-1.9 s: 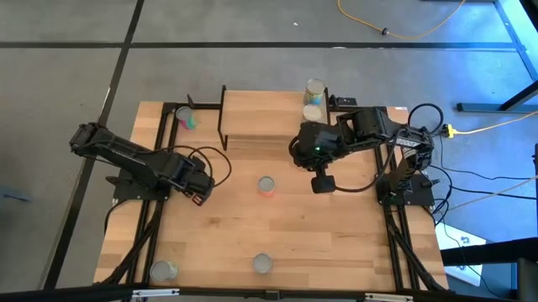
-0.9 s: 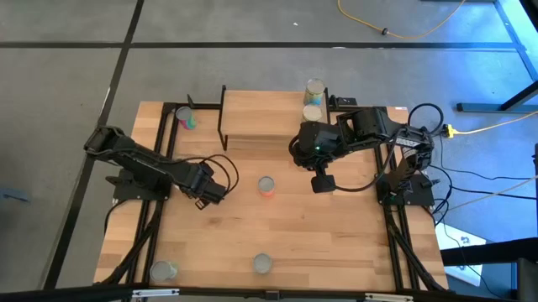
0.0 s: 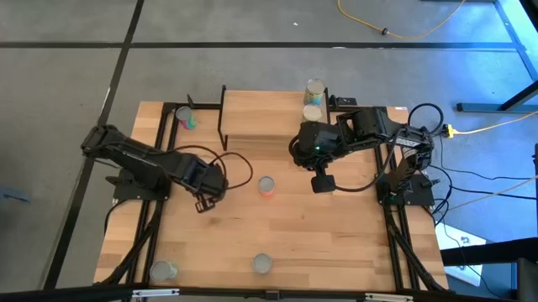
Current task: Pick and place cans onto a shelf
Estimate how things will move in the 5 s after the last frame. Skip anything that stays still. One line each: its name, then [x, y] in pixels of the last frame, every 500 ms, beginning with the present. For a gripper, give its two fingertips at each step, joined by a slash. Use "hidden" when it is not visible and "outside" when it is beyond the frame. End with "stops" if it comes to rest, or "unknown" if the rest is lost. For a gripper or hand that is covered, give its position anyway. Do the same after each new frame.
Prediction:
orange-labelled can: [204, 190] hidden hidden hidden hidden [244, 183] stops
robot's left gripper: [204, 186]/[204, 186] [228, 175]/[228, 175] [242, 183]/[242, 183] [242, 188]/[242, 188] [243, 188]/[242, 189] [241, 186]/[240, 188] [241, 175]/[241, 177] [223, 163]/[223, 166] [204, 147]/[205, 149] stops
robot's right gripper: [299, 164]/[299, 164] [299, 164]/[299, 164] [299, 164]/[299, 164] [299, 164]/[299, 164] [299, 164]/[299, 164] [299, 164]/[299, 164] [299, 164]/[299, 164] [295, 166]/[295, 166] [270, 180]/[270, 180] [253, 186]/[252, 183] [250, 189]/[246, 184]

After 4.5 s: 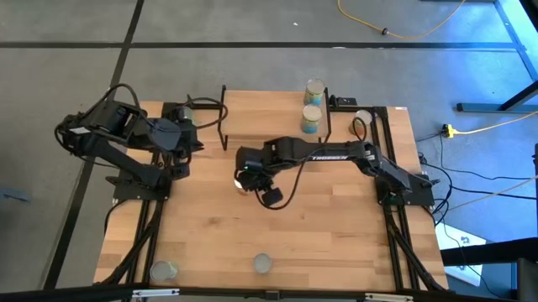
orange-labelled can: [244, 183] [244, 183] [244, 183] [244, 183] [244, 183] [244, 183] hidden hidden [263, 145] [275, 111] [278, 105]
robot's right gripper: [253, 186]/[252, 183] [250, 189]/[246, 184] [248, 191]/[245, 186] [248, 190]/[245, 186] [247, 189]/[247, 189] [247, 188]/[247, 187] [251, 185]/[251, 185] [257, 174]/[257, 174] [266, 145]/[266, 145] [277, 110]/[277, 110] [279, 112]/[279, 112]

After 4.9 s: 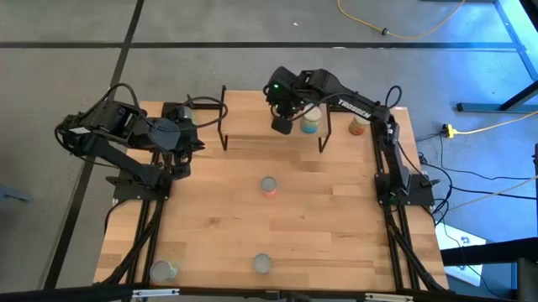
orange-labelled can: [278, 105] hidden hidden hidden hidden hidden hidden hidden hidden [288, 96] [288, 96]
robot's right gripper: [280, 111]/[280, 111] [278, 113]/[278, 110] [276, 111]/[277, 107] [268, 127]/[268, 127] [275, 111]/[275, 110] [282, 101]/[282, 101] [276, 110]/[276, 110] [280, 102]/[280, 102] [280, 120]/[280, 120] [307, 110]/[307, 110] [332, 100]/[332, 100]

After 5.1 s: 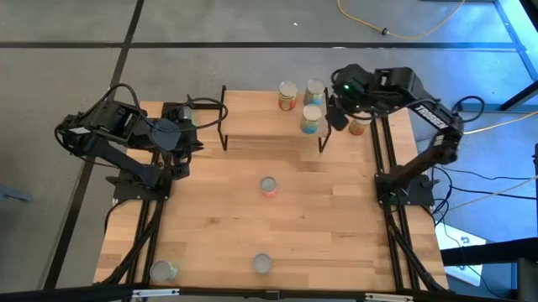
orange-labelled can: [360, 122] [360, 122] [360, 122] [360, 122] [360, 122] [362, 125] [364, 128] [366, 132] [368, 135] hidden hidden
robot's right gripper: [340, 102]/[340, 102] [364, 112]/[367, 111] [360, 119]/[365, 116] [357, 124]/[362, 121] [359, 126]/[364, 123] [359, 124]/[362, 123] [359, 123]/[359, 123] [359, 127]/[359, 127] [364, 132]/[364, 132] [349, 161]/[349, 161] [313, 183]/[313, 183]

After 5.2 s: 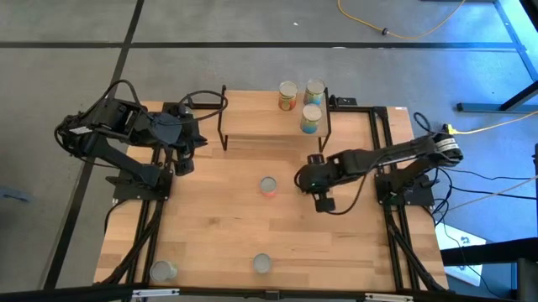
robot's left gripper: [207, 141]/[207, 143] [207, 141]/[207, 143] [207, 144]/[207, 146] [207, 142]/[207, 145] [219, 154]/[219, 158] [259, 176]/[256, 179] [285, 178]/[283, 181] [300, 183]/[297, 185] [301, 186]/[299, 189] [304, 195]/[302, 197] [305, 192]/[303, 194]
robot's right gripper: [309, 187]/[309, 187] [307, 192]/[307, 192] [303, 193]/[302, 189] [299, 187]/[299, 183] [298, 179]/[297, 175] [307, 169]/[307, 165] [327, 155]/[326, 150] [337, 151]/[336, 146] stops

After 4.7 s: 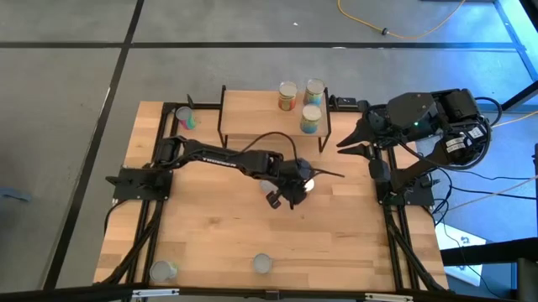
orange-labelled can: [304, 185] [304, 185] [304, 185] [305, 186] [307, 186] [304, 185] hidden hidden hidden [288, 124] [287, 122]
robot's left gripper: [305, 193]/[302, 195] [305, 191]/[303, 193] [305, 187]/[302, 190] [305, 189]/[303, 192] [304, 190]/[303, 190] [300, 191]/[300, 191] [300, 178]/[300, 178] [288, 146]/[288, 146] [288, 124]/[288, 124] stops

